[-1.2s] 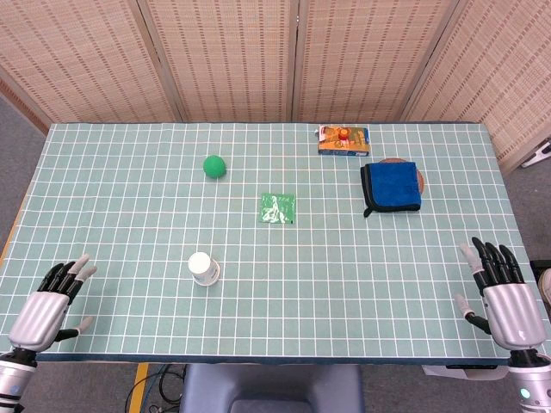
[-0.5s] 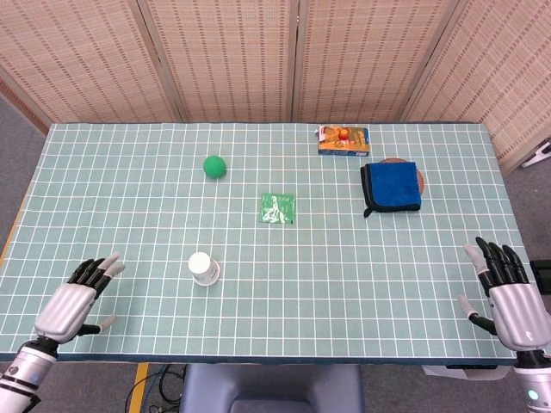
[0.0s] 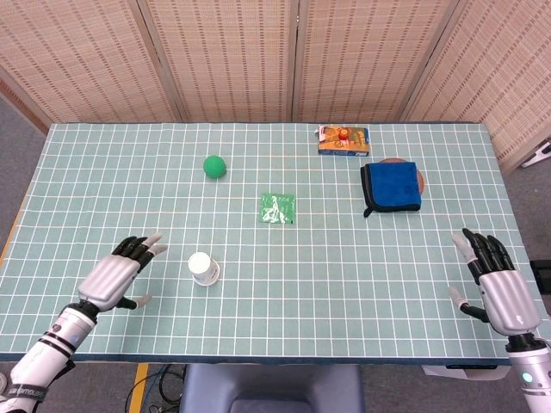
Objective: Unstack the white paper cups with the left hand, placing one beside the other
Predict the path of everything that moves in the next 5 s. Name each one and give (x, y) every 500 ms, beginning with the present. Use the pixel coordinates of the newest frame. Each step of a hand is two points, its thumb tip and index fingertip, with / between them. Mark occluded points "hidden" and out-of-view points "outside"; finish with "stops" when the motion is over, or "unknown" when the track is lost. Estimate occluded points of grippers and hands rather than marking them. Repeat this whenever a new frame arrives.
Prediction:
white paper cup: (204, 268) (204, 268) (204, 268) (204, 268) (204, 268) (204, 268) (205, 269) (206, 269) (205, 267) (201, 260) (183, 256)
left robot hand: (149, 297)/(165, 248) (191, 290)/(210, 248) (198, 283)/(216, 246) (193, 278)/(210, 244) (189, 277)/(205, 245) (190, 276)/(204, 247) (192, 276)/(205, 249) (194, 276)/(207, 250) (193, 275)/(206, 247) (189, 269)/(200, 240) (170, 265)/(180, 236)
right robot hand: (451, 289)/(454, 236) (465, 288)/(475, 233) (468, 287)/(477, 233) (467, 287)/(474, 233) (466, 287)/(472, 232) (466, 288)/(473, 233) (467, 288)/(476, 234) (469, 288)/(478, 234) (470, 289)/(479, 235) (470, 289)/(480, 235) (467, 290)/(475, 237)

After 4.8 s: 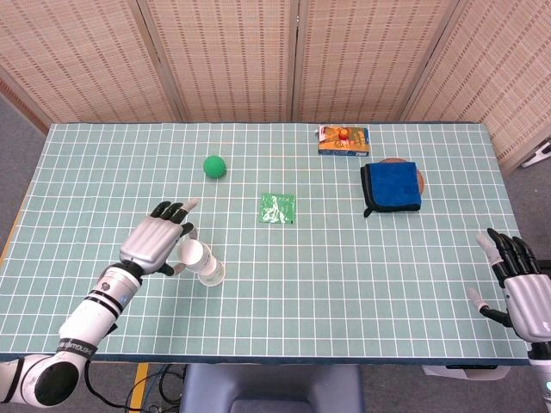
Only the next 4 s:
white paper cup: (196, 256) (169, 257) (164, 266) (164, 268) (165, 270) stops
left robot hand: (182, 266)/(194, 237) (157, 267)/(165, 237) (153, 275)/(159, 247) (152, 277)/(157, 249) (154, 279)/(159, 251) (151, 281)/(160, 243) (117, 294)/(121, 241) (71, 313)/(64, 260) (65, 316)/(55, 263)
right robot hand: (469, 290)/(479, 236) (464, 292)/(470, 239) (460, 296)/(465, 243) (458, 297)/(462, 244) (457, 296)/(461, 243) (460, 297)/(465, 243) (462, 295)/(467, 242) (463, 291)/(468, 239) (463, 288)/(468, 237)

